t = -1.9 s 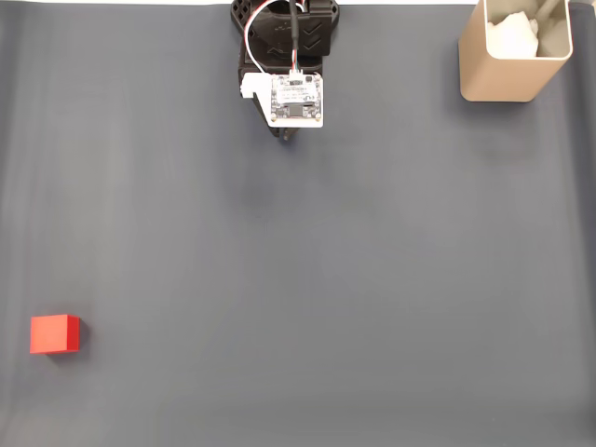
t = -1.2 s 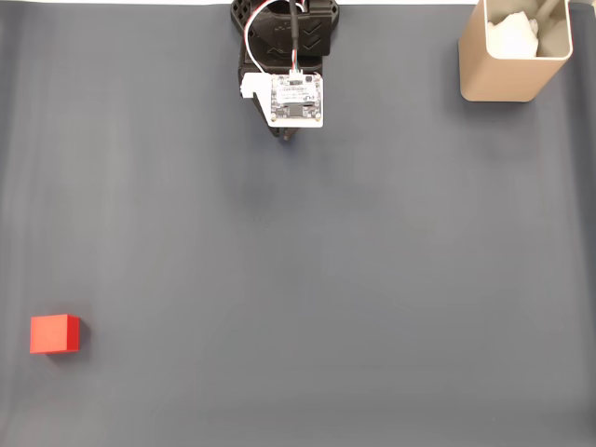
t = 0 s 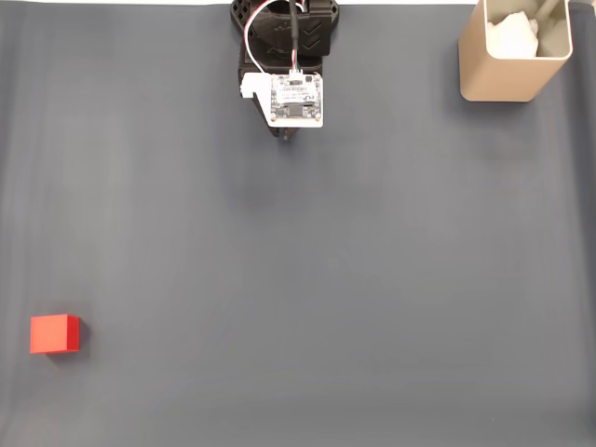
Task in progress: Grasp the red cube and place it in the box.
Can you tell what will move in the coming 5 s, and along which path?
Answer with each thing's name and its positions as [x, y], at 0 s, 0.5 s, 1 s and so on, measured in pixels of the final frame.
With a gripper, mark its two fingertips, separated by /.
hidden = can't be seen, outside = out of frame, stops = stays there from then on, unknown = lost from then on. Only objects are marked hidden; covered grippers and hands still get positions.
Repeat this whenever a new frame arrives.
black gripper: [277, 136]/[286, 140] [277, 136]/[286, 140] [277, 157]/[287, 160] [278, 175]/[288, 177] [281, 179]/[292, 180] [262, 190]/[274, 193] [200, 210]/[212, 214] [129, 232]/[140, 238] [57, 254]/[68, 262] [39, 272]/[64, 290] [35, 290]/[76, 319]

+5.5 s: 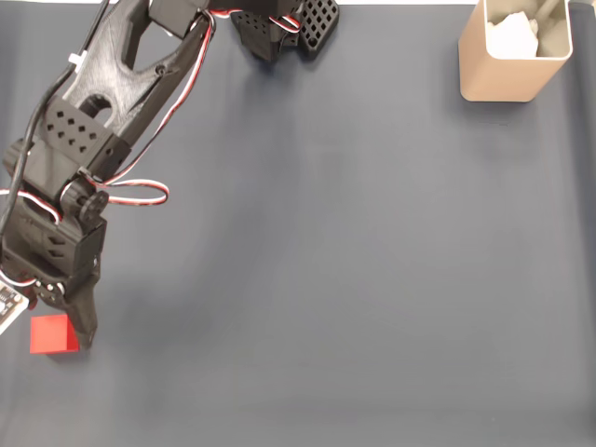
red cube: [55, 334] [55, 334] [54, 334] [52, 334] [51, 334] [44, 333] [35, 328] [33, 325] [34, 325] [38, 330] [37, 330]
black gripper: [31, 308]/[88, 348] [21, 311]/[85, 354] [11, 310]/[79, 356] [8, 307]/[75, 353] [13, 306]/[80, 351] [17, 308]/[69, 348] [19, 308]/[56, 337] [19, 308]/[68, 342] [21, 308]/[84, 351] [26, 313]/[77, 348] [25, 313]/[57, 338]

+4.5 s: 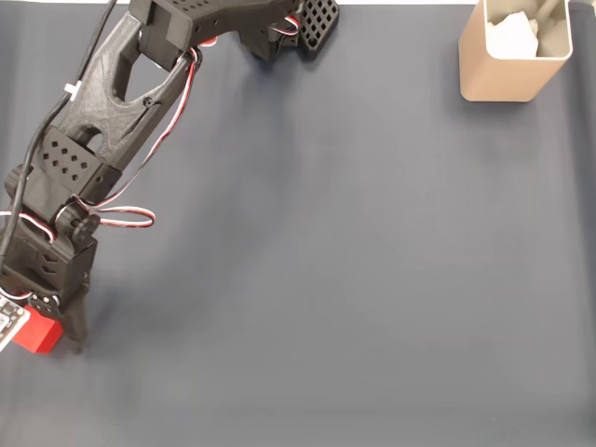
red cube: [38, 330] [37, 330] [61, 317] [129, 285] [238, 214] [327, 163] [409, 115] [488, 67] [520, 33] [533, 8] [539, 0]
black gripper: [26, 313]/[78, 348] [25, 313]/[58, 339] [49, 304]/[81, 327] [113, 283]/[152, 296] [214, 212]/[264, 220] [301, 169]/[351, 162] [390, 127]/[430, 108] [474, 85]/[504, 55] [509, 52]/[528, 21] [526, 24]/[538, 3] [535, 10]/[543, 0]

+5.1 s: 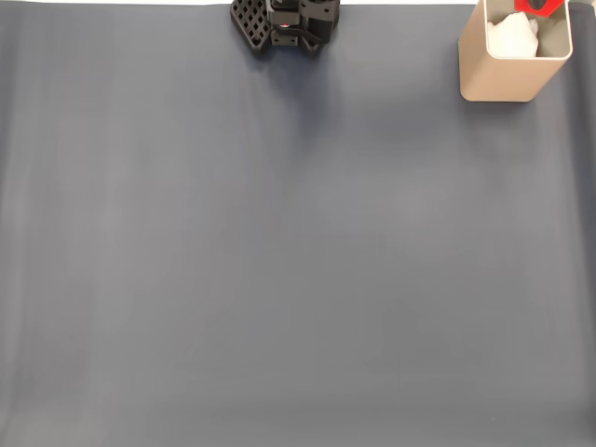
red cube: [540, 0] [546, 0] [534, 15] [497, 43] [501, 39] [501, 39] [501, 39] [501, 39] hidden [501, 39] [501, 39]
black gripper: [537, 8]/[544, 0] [542, 8]/[549, 0] [549, 8]/[555, 0] [551, 7]/[554, 0] [548, 8]/[551, 0] [548, 8]/[550, 0] [544, 16]/[547, 9] [504, 71]/[511, 63] [397, 155]/[406, 149] [315, 193]/[328, 193] [288, 194]/[299, 195]

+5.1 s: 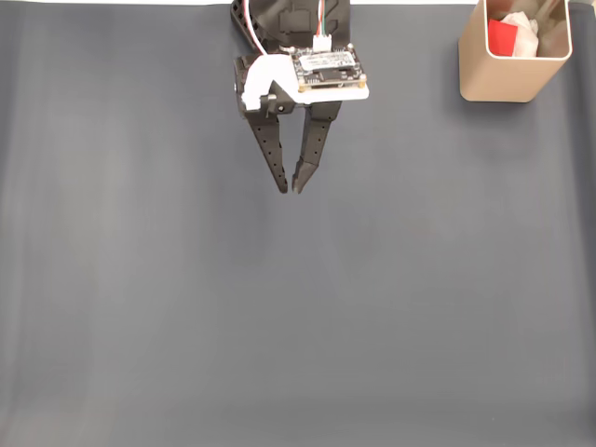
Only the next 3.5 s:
black gripper: [285, 193]/[296, 193] [287, 184]/[298, 184] [280, 183]/[290, 184] [272, 182]/[283, 183] [271, 161]/[281, 164] [272, 140]/[280, 144] stops

